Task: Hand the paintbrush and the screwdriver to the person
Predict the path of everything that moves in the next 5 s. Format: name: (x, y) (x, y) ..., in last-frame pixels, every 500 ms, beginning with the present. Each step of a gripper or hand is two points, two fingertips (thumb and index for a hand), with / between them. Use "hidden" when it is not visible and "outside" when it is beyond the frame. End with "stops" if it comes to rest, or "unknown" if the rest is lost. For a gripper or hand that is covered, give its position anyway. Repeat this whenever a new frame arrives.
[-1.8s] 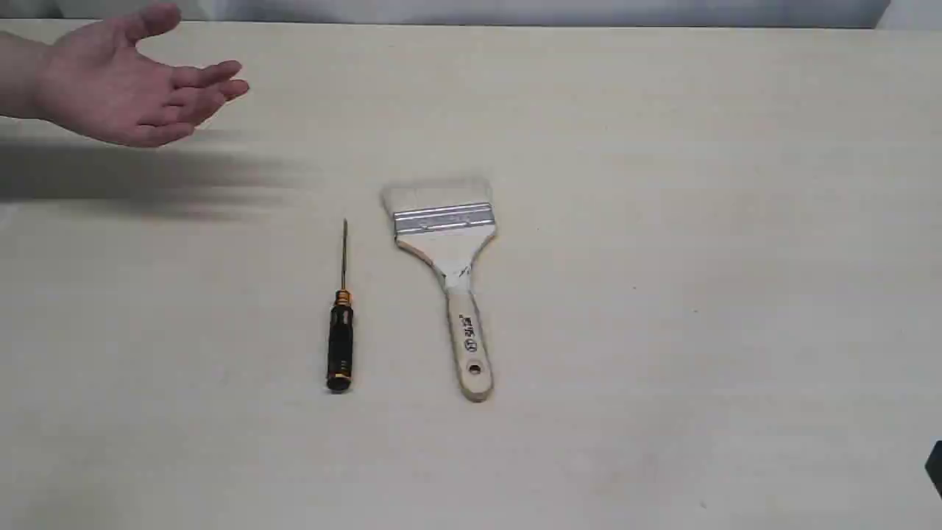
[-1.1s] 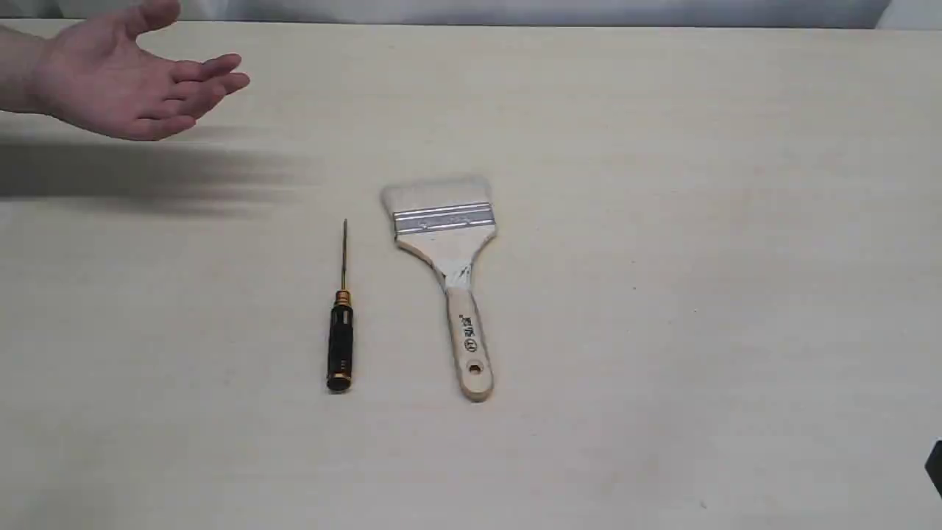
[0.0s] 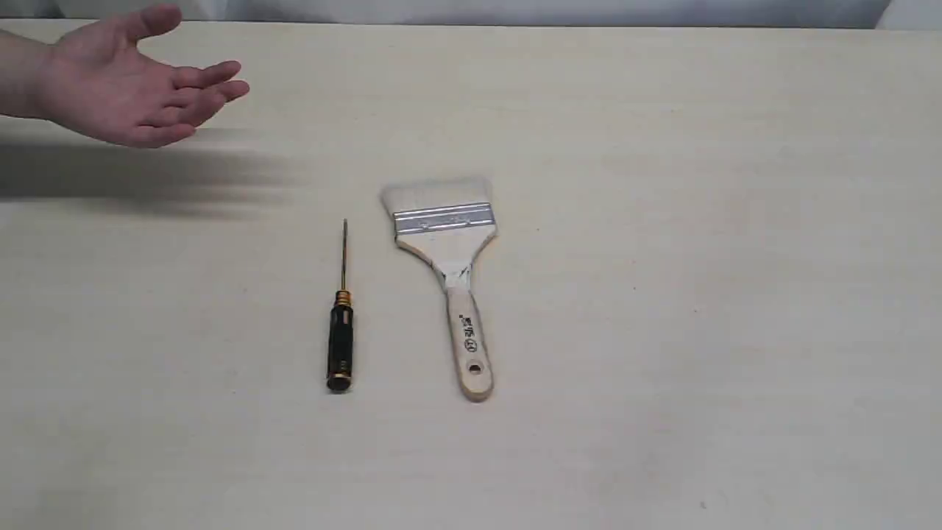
wide paintbrush with wooden handle: (450, 274) (450, 274) (450, 274) (450, 274) (450, 274) (450, 274) (450, 274) (450, 274) (449, 274) (442, 268) (411, 250)
person's hand: (178, 15)/(238, 66) (178, 19)/(239, 70) (182, 14)/(243, 65) (187, 12)/(249, 62) (197, 19)/(259, 70) (202, 29)/(264, 81) (205, 29)/(266, 80) (207, 28)/(269, 80) (208, 32)/(268, 84) (212, 42)/(272, 95) (218, 51)/(280, 110)
robot's right gripper: outside outside outside outside outside (615, 19)/(631, 11) (410, 153)/(473, 130) (426, 245)/(475, 225) (432, 303)/(477, 284) (431, 284)/(462, 274) (422, 275)/(453, 263)

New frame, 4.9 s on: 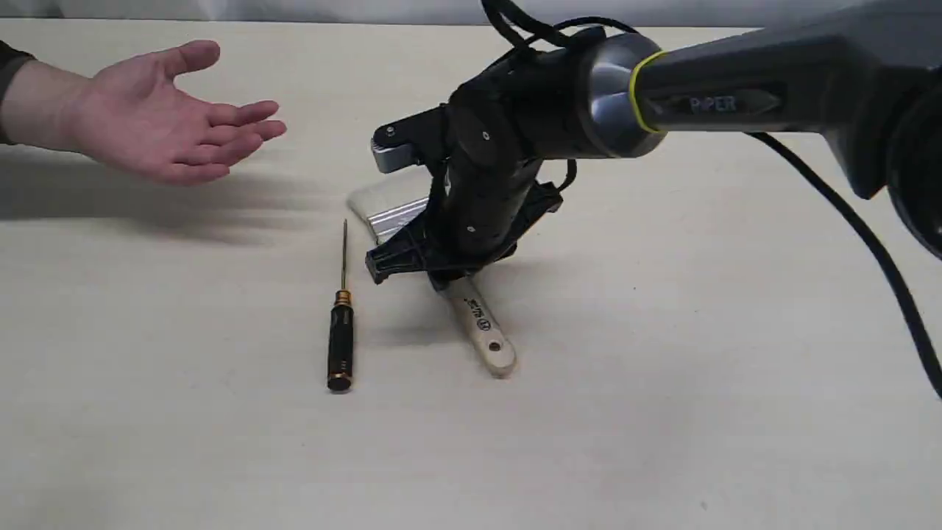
wide paintbrush with wooden handle: (434, 262) (348, 215) (262, 168) (177, 121) (21, 272) hidden hidden hidden hidden hidden hidden
black and gold screwdriver: (341, 315) (341, 315) (341, 315) (341, 315) (341, 315) (341, 315) (341, 315) (333, 316) (313, 305) (265, 244) (200, 154)
person's hand: (216, 52)/(277, 106) (223, 51)/(288, 122) (229, 50)/(298, 137) (235, 49)/(309, 153) (53, 221)/(59, 289) outside outside (241, 29)/(299, 97) (239, 49)/(294, 118) (225, 66)/(289, 147) (204, 73)/(284, 170)
robot's right gripper: (432, 280)/(461, 269) (312, 127)/(351, 122) (168, 98)/(209, 91) (148, 170)/(211, 153) (179, 125)/(225, 107) (278, 189)/(355, 157) (284, 289)/(351, 260) (290, 343)/(351, 316) (317, 343)/(341, 331) (233, 201)/(264, 189) (123, 34)/(161, 24)

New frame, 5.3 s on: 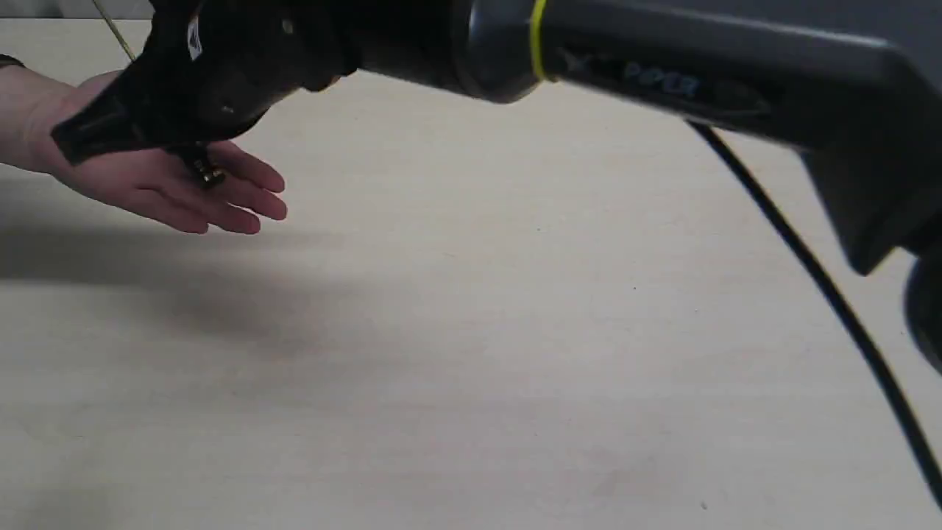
black and gold screwdriver: (162, 100) (170, 116) (85, 203) hidden hidden hidden hidden hidden hidden hidden hidden
person's hand: (191, 77)/(281, 184) (191, 72)/(275, 182) (91, 191)/(140, 221) outside outside outside outside outside outside outside outside
robot's right gripper: (149, 133)/(179, 121) (142, 133)/(187, 115) (179, 138)/(210, 124) outside (351, 182)/(362, 174) (507, 219)/(517, 212) (683, 166)/(693, 160) (741, 74)/(749, 70) outside outside outside

